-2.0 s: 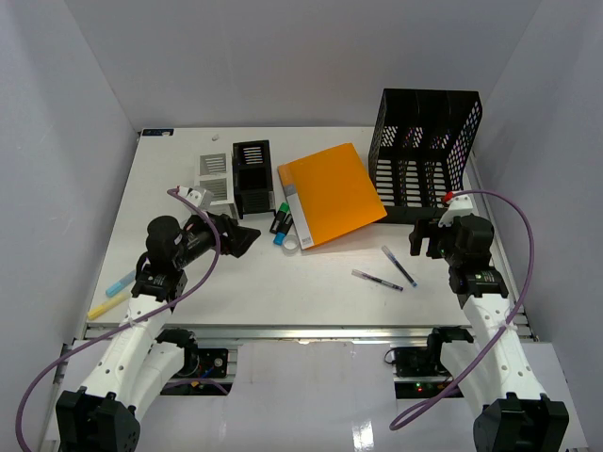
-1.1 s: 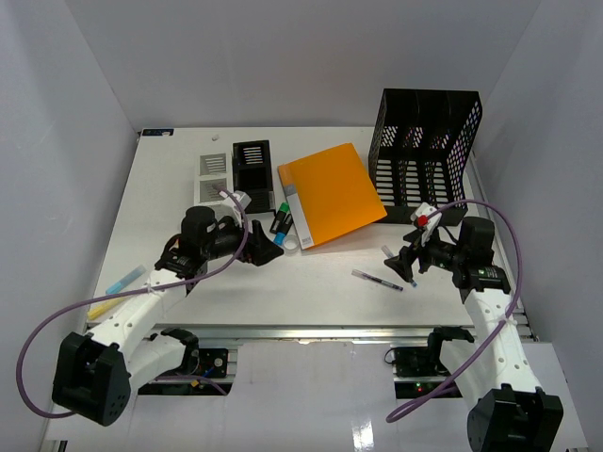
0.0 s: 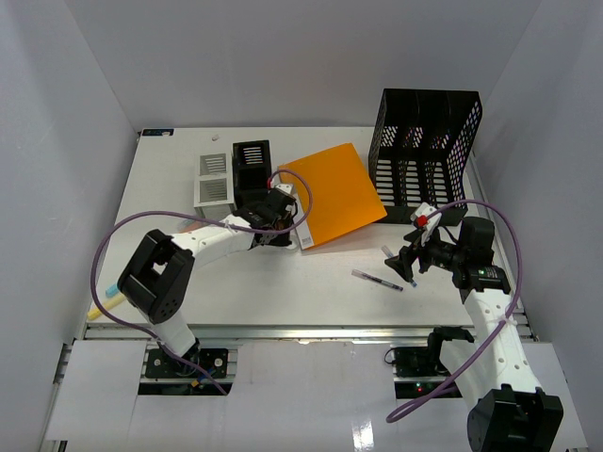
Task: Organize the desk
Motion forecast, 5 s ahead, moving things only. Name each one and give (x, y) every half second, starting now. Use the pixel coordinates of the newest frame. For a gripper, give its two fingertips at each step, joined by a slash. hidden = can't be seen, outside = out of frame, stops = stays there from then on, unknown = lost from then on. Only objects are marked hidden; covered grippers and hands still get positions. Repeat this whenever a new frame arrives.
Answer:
clear tape roll: (291, 244) (291, 244) (291, 244) (288, 236) (263, 169) (253, 175) hidden hidden hidden hidden hidden
robot's left gripper: (280, 239)/(286, 239) (283, 241)/(287, 242) (283, 245)/(286, 246) (285, 235)/(285, 235) (249, 163)/(249, 163) (242, 173)/(247, 173) (241, 175)/(256, 175) (288, 243)/(297, 248) (281, 241)/(294, 246) (282, 226)/(296, 232) (281, 226)/(293, 232)

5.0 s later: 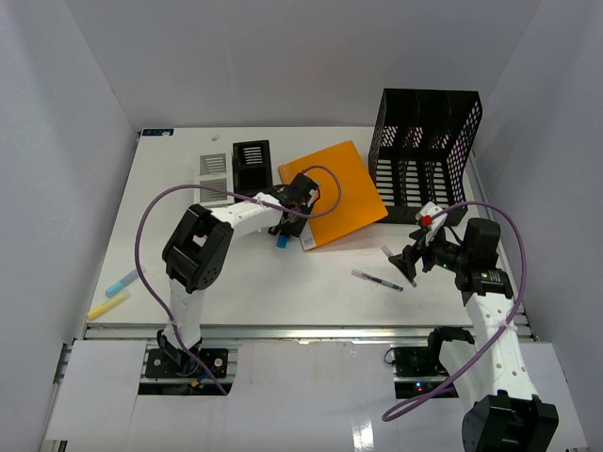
black highlighter with blue cap: (286, 233) (286, 234) (290, 220) (277, 187) (265, 153) (259, 141) hidden hidden hidden hidden hidden
orange folder: (332, 195) (332, 195) (333, 179) (327, 179) (321, 180) stops
robot's left gripper: (281, 226)/(293, 232) (285, 230)/(292, 234) (291, 213)/(299, 217) (295, 190)/(303, 194) (267, 150)/(274, 151) (259, 127)/(266, 129) (250, 130)/(257, 133) (246, 145)/(257, 148) (235, 129)/(251, 133) (271, 227)/(287, 232) (263, 231)/(281, 238)

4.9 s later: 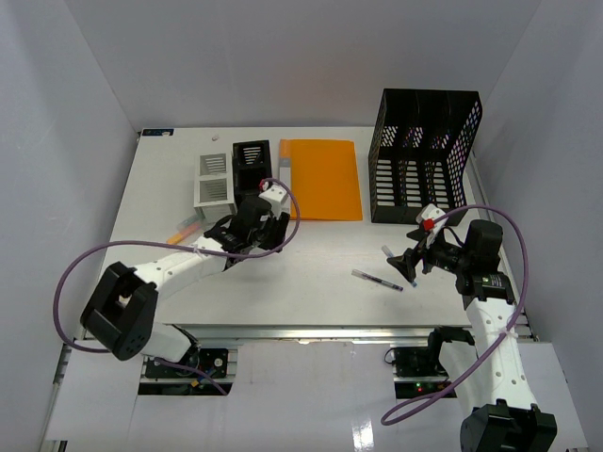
black highlighter with green cap: hidden hidden hidden hidden (298, 255) (330, 247) (353, 238) (359, 238) (357, 230) (316, 178) (275, 139)
robot's left gripper: (265, 230)/(283, 237) (269, 224)/(285, 232) (274, 223)/(283, 227) (275, 237)/(283, 240) (289, 264)/(296, 266) (325, 256)/(330, 258) (346, 245)/(351, 248) (352, 247)/(358, 251) (346, 245)/(359, 253) (292, 208)/(320, 221) (234, 221)/(266, 225)
robot's right gripper: (387, 258)/(406, 235) (387, 258)/(406, 234) (387, 258)/(406, 234) (387, 259)/(405, 234) (382, 260)/(398, 238) (354, 240)/(370, 236) (354, 231)/(369, 236) (357, 230)/(364, 232) (355, 228)/(358, 229) (315, 152)/(318, 150) (264, 122)/(268, 120)

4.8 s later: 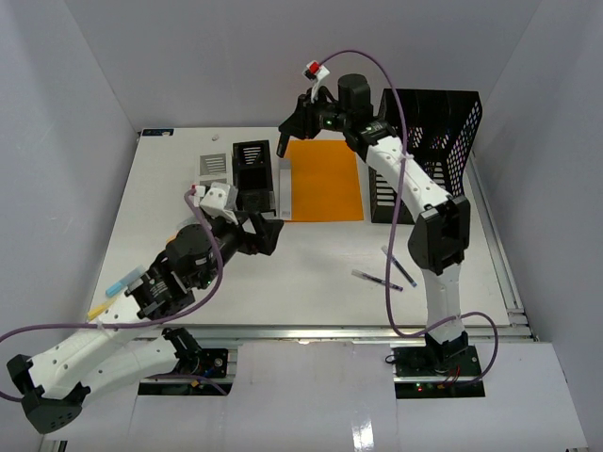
black highlighter with green cap: (285, 140) (261, 137) hidden hidden (255, 155) stops
purple pen: (378, 280) (378, 280) (378, 280) (378, 280) (378, 280) (378, 280) (378, 280) (379, 280) (374, 284) (343, 284) (311, 263)
robot's left gripper: (250, 212)/(281, 220) (226, 229)/(258, 230) (219, 235)/(250, 233) (237, 250)/(266, 250) (261, 262)/(288, 266) (315, 272)/(337, 271) (340, 275)/(360, 261) (352, 274)/(366, 263) (352, 273)/(357, 270) (322, 267)/(325, 266) (300, 240)/(304, 239)
robot's right gripper: (279, 128)/(282, 125) (250, 117)/(254, 114) (252, 137)/(256, 134) (254, 164)/(268, 144) (339, 235)/(345, 208) (389, 245)/(409, 226) (404, 236)/(430, 223) stops

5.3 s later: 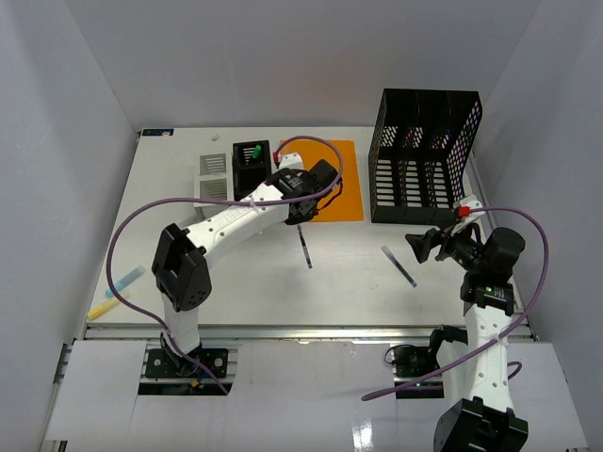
purple pen: (303, 243) hidden hidden hidden hidden hidden hidden (210, 190) stops
blue pen: (399, 266) (399, 266) (399, 266) (399, 266) (399, 266) (399, 266) (399, 266) (399, 266) (386, 260) (370, 253) (361, 250)
robot's left gripper: (292, 216)/(296, 215) (219, 150)/(223, 148) (191, 133)/(195, 132) (201, 150)/(205, 148) (204, 162)/(210, 160) (201, 176)/(226, 168) (253, 231)/(274, 234) (265, 258)/(277, 254) (271, 261)/(278, 250) (312, 254)/(321, 243) (346, 236)/(351, 229)
robot's right gripper: (406, 234)/(433, 220) (406, 234)/(433, 221) (405, 235)/(431, 221) (405, 235)/(432, 221) (406, 235)/(432, 221) (401, 245)/(425, 227) (382, 266)/(402, 247) (394, 275)/(404, 266) (394, 268)/(395, 267) (367, 248)/(368, 247) (360, 252)/(361, 251)

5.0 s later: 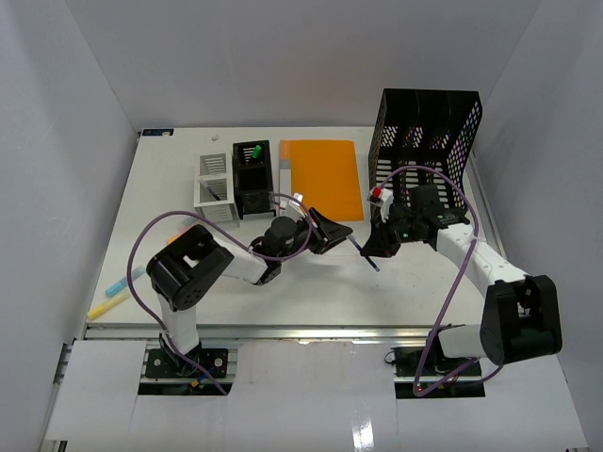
blue pen: (361, 250) (339, 244) (318, 238) (209, 177) (212, 184) (212, 186) stops
robot's left gripper: (346, 236)/(352, 229) (356, 236)/(357, 236) (322, 223)/(325, 223) (204, 155)/(207, 154) (204, 159)/(208, 159) (179, 176)/(200, 171) (157, 215)/(170, 202) (170, 218)/(183, 213) (177, 217)/(191, 216) stops
robot's right gripper: (360, 252)/(361, 251) (357, 254)/(361, 249) (370, 258)/(379, 238) (376, 257)/(385, 236) (379, 255)/(389, 234) (380, 254)/(390, 233) (381, 256)/(390, 234) stops

